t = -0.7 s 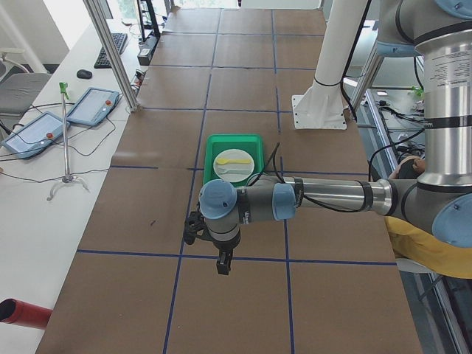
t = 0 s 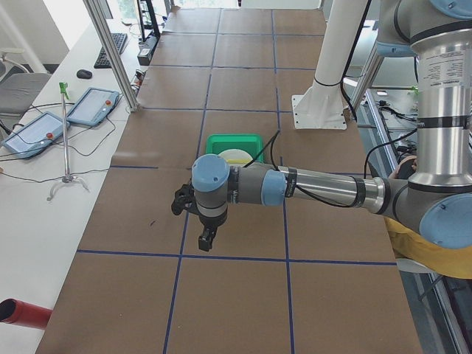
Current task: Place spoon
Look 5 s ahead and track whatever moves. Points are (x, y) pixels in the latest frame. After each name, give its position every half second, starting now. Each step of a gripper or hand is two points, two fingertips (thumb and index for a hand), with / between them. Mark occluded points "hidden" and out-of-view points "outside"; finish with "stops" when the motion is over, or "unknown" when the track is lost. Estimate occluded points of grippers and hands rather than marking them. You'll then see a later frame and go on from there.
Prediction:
yellow plastic spoon: (234, 161) (234, 161) (234, 161) (234, 161) (234, 161) (234, 161) (233, 157) (232, 151) (231, 147) stops
black robot gripper: (204, 251)/(206, 247) (212, 216)/(213, 213) (219, 182)/(220, 179) (224, 169)/(225, 166) (227, 168)/(228, 165) (231, 166)/(231, 163) (231, 161)/(231, 158) (230, 154)/(230, 152) (230, 149)/(230, 147) (228, 149)/(228, 146) (220, 158)/(221, 155)
human hand on the left: outside outside outside outside outside (408, 168)/(401, 166) outside outside outside (391, 166)/(384, 165) (377, 172)/(370, 168)
human hand on the right: (413, 167)/(414, 162) (407, 169)/(406, 165) (400, 171)/(398, 167) (401, 171)/(398, 167) (405, 170)/(402, 166) (408, 169)/(405, 164) (411, 163)/(408, 159) (414, 156)/(411, 152) (415, 159)/(412, 154) (416, 172)/(414, 166) (418, 178)/(424, 169)

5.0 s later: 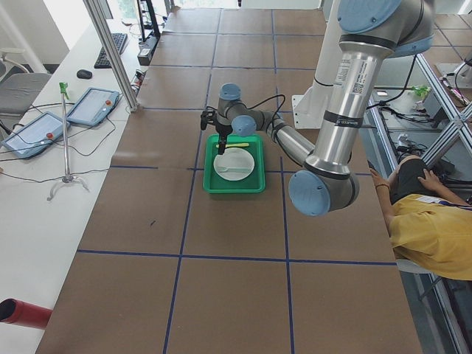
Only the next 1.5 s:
black robot gripper: (221, 155)/(221, 152) (217, 190)/(218, 187) (214, 226)/(215, 222) (211, 258)/(212, 254)

